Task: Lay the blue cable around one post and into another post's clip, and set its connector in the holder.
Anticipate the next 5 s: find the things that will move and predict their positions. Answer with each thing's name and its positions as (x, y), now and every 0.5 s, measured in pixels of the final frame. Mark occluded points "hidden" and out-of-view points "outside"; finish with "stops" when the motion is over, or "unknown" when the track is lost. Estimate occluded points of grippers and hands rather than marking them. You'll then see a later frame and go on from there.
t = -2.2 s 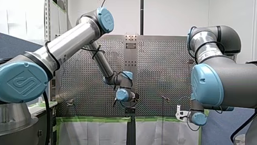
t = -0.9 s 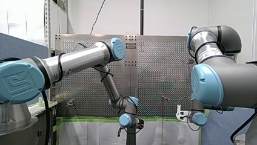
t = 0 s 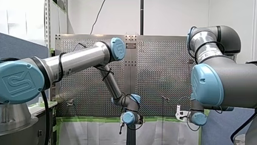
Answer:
thin blue cable: (159, 108) (159, 108) (159, 108) (159, 108) (159, 108) (159, 108) (159, 108) (160, 107) (161, 106) (164, 104) (166, 101)
robot's left gripper: (141, 120) (138, 116) (140, 116) (139, 115) (139, 115) (139, 115) (139, 115) (140, 115) (143, 110) (150, 107) (153, 104)
robot's right gripper: (187, 116) (187, 116) (188, 116) (188, 116) (188, 116) (188, 116) (188, 116) (189, 116) (192, 113) (194, 108) (200, 103)

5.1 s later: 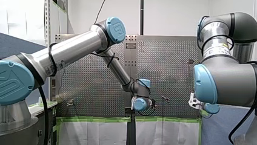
robot's right gripper: (201, 103) (201, 102) (199, 101) (198, 100) (196, 99) (196, 99) (197, 98) (198, 98) (198, 98) stops

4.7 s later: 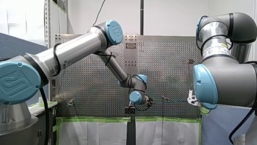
robot's left gripper: (151, 103) (151, 103) (149, 102) (149, 102) (149, 104) (148, 101) (149, 97) (150, 102) (148, 106) (146, 103) (144, 102)
robot's right gripper: (199, 100) (199, 99) (198, 98) (198, 97) (197, 94) stops

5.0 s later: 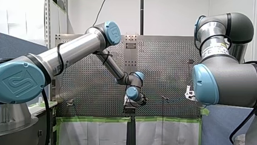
robot's left gripper: (144, 102) (145, 102) (145, 102) (146, 102) (145, 101) (147, 100) (147, 103) (146, 103) (146, 103) (150, 101) (153, 101)

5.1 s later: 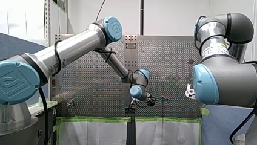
thin blue cable: (164, 99) (164, 99) (164, 99) (164, 99) (164, 99) (162, 99) (160, 99) (157, 99) (153, 98) (149, 98) (147, 98)
robot's left gripper: (154, 103) (154, 104) (153, 104) (153, 104) (152, 104) (149, 96) (141, 87) (137, 82) (129, 75) (123, 70) (119, 68)

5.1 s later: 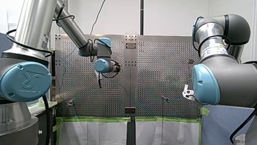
thin blue cable: (147, 98) (145, 99) (144, 99) (144, 99) (143, 99) (143, 99) (144, 97) (145, 94) (146, 92) (147, 90) (149, 89)
robot's left gripper: (118, 67) (115, 74) (111, 79) (107, 86) stops
robot's right gripper: (193, 94) (192, 94) (192, 94) (192, 93) (191, 89) (185, 79) (181, 75) (180, 67) (181, 59) (185, 59) (189, 61)

